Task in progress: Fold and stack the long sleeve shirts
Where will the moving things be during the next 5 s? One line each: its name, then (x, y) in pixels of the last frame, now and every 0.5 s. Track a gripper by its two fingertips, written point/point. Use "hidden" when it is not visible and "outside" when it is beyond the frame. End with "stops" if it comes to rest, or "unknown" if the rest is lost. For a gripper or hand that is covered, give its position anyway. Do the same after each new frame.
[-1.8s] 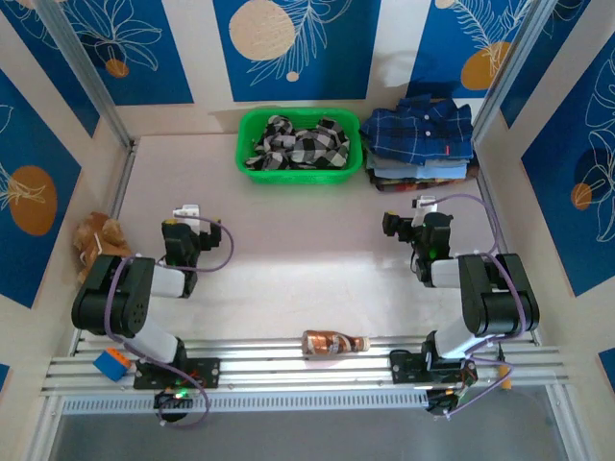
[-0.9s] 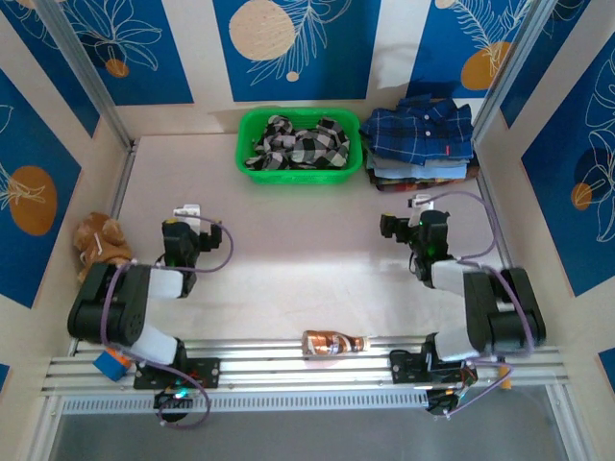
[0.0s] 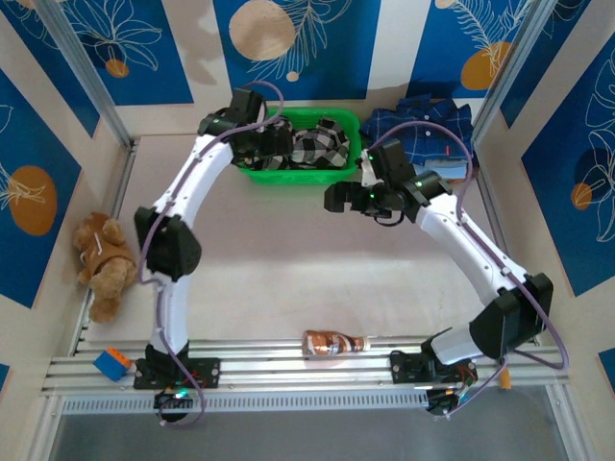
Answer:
black and white checkered shirt: (299, 145) (299, 145) (299, 145) (300, 145) (311, 151) (322, 157) (333, 163) (345, 196) (345, 219) (329, 227) (351, 250)
robot's left gripper: (255, 153)/(287, 148) (268, 154)/(297, 147) (263, 163)/(291, 158) (278, 157)/(278, 157) (274, 77)/(275, 76) outside (348, 63)/(348, 64) (439, 165)/(440, 165) (330, 163)/(354, 155) (241, 132)/(271, 123) (234, 159)/(264, 154)
robot's right gripper: (330, 203)/(362, 206) (319, 208)/(351, 212) (330, 202)/(361, 209) (343, 202)/(374, 213) (356, 212)/(383, 228) (346, 198)/(370, 216) (352, 190)/(375, 209) (409, 186)/(429, 210) (367, 212)/(394, 230) (318, 221)/(349, 223) (357, 257)/(366, 257)

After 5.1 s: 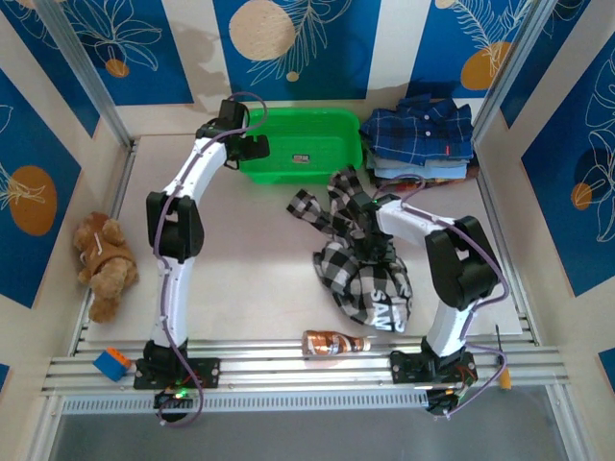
black and white checkered shirt: (359, 257) (362, 259) (350, 250) (342, 243) (341, 245) (341, 246) (341, 247) (341, 247) (339, 235) (325, 210) (310, 182)
green plastic basket: (299, 145) (296, 147) (206, 174) (140, 184) (142, 172) (146, 168) stops
robot's left gripper: (232, 156)/(262, 151) (242, 161)/(249, 159) (195, 203)/(198, 200) (143, 228)/(143, 223) (158, 220)/(158, 189) (188, 182)/(199, 148) (285, 222)/(308, 207) (297, 260)/(317, 252) (306, 234)/(307, 234) (277, 117)/(278, 116) (223, 93)/(224, 93)
robot's right gripper: (368, 268)/(377, 268) (368, 261)/(377, 262) (359, 255)/(367, 256) (347, 246)/(354, 246) (342, 240)/(364, 241) (377, 208)/(403, 216) (392, 252)/(411, 264) (384, 259)/(392, 264) (381, 231)/(382, 231) (404, 128)/(404, 129) (404, 109)/(405, 109)

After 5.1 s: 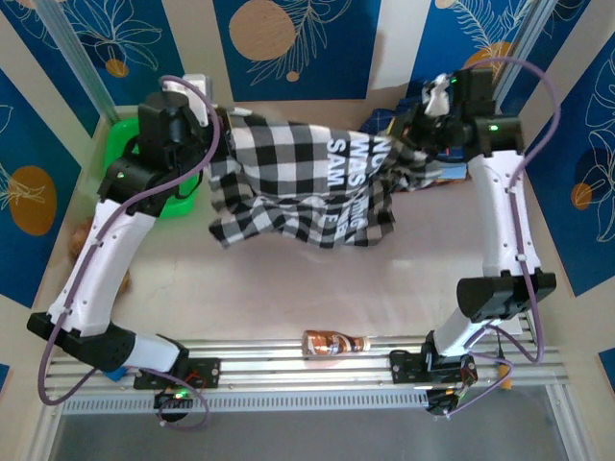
black and white checkered shirt: (307, 179) (301, 201) (300, 156) (294, 175) (298, 202) (304, 226) (307, 242) (304, 247) (299, 246) (296, 243) (296, 239)
robot's left gripper: (222, 116)/(223, 116) (214, 149)/(215, 149) (206, 101)/(207, 101) (204, 128)/(206, 128) (192, 251)/(223, 238) (226, 221)/(258, 210) (222, 242)/(245, 233) (222, 266)/(229, 263) (221, 269)/(225, 267) (216, 258)/(218, 257) (212, 235)/(214, 233)
robot's right gripper: (390, 131)/(390, 131) (364, 162)/(364, 162) (370, 105)/(370, 105) (368, 117)/(369, 118) (382, 227)/(406, 239) (329, 174)/(351, 177) (301, 181)/(323, 182) (301, 184)/(320, 185) (303, 176)/(303, 176) (308, 130)/(308, 130) (373, 134)/(374, 134)

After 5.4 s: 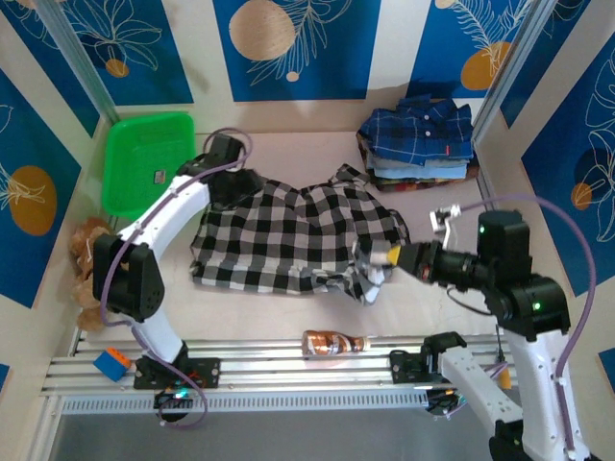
black and white checkered shirt: (296, 236) (301, 238) (294, 221) (292, 212) (293, 213) (293, 213) (293, 213) (293, 213) (293, 214) (293, 216) (293, 220)
robot's left gripper: (242, 199)/(258, 189) (339, 240)/(350, 238) (316, 206)/(325, 204) (299, 175)/(310, 170) (307, 158)/(330, 146) (227, 217)/(252, 198) (230, 248)/(245, 235) (234, 251)/(248, 236) (232, 259)/(247, 243) (238, 258)/(240, 256) (240, 286)/(241, 286)
robot's right gripper: (390, 253)/(390, 253) (393, 274)/(393, 275) (387, 266)/(388, 266) (417, 254)/(417, 254) (438, 270)/(451, 283) (358, 212)/(380, 220) (306, 198)/(316, 201) (300, 205)/(308, 207) (299, 209)/(306, 210) (302, 215)/(308, 216) (310, 215)/(316, 217)

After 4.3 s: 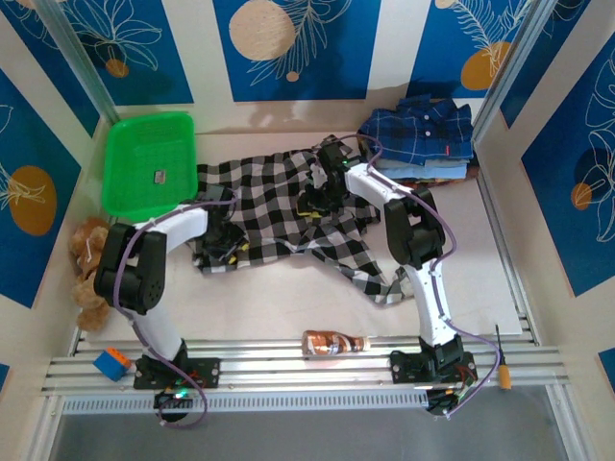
black and white checkered shirt: (293, 214) (293, 218) (292, 222) (292, 226) (292, 230) (294, 231) stops
robot's left gripper: (236, 258)/(244, 250) (233, 276)/(234, 275) (216, 318)/(232, 307) (231, 250)/(252, 235) (250, 242)/(270, 231) (251, 238)/(273, 225) (230, 266)/(254, 248) (224, 314)/(250, 296) (221, 316)/(247, 296) (234, 262)/(260, 245) (284, 208)/(309, 195)
robot's right gripper: (299, 214)/(306, 215) (310, 215)/(315, 217) (311, 215)/(316, 217) (295, 223)/(303, 224) (295, 267)/(300, 266) (318, 290)/(323, 289) (320, 246)/(329, 247) (309, 238)/(316, 239) (326, 246)/(337, 249) (379, 220)/(395, 227) (382, 276)/(394, 282)

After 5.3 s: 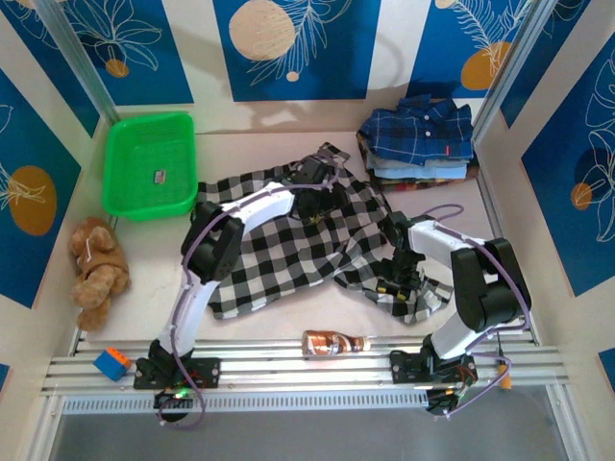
robot's left gripper: (318, 216)/(342, 205) (302, 202)/(325, 189) (306, 202)/(330, 188) (257, 256)/(285, 241) (229, 286)/(256, 267) (213, 273)/(241, 255) (211, 246)/(237, 224) (185, 307)/(209, 283) (190, 312)/(205, 291) (195, 313)/(203, 299) (195, 312)/(199, 307)
robot's right gripper: (385, 293)/(397, 297) (392, 306)/(400, 308) (386, 264)/(402, 271) (377, 210)/(381, 212) (365, 209)/(369, 211) (363, 197)/(368, 199) (359, 184)/(374, 190) (370, 262)/(388, 270) (373, 275)/(391, 282) (375, 275)/(392, 283) (371, 286)/(388, 293)

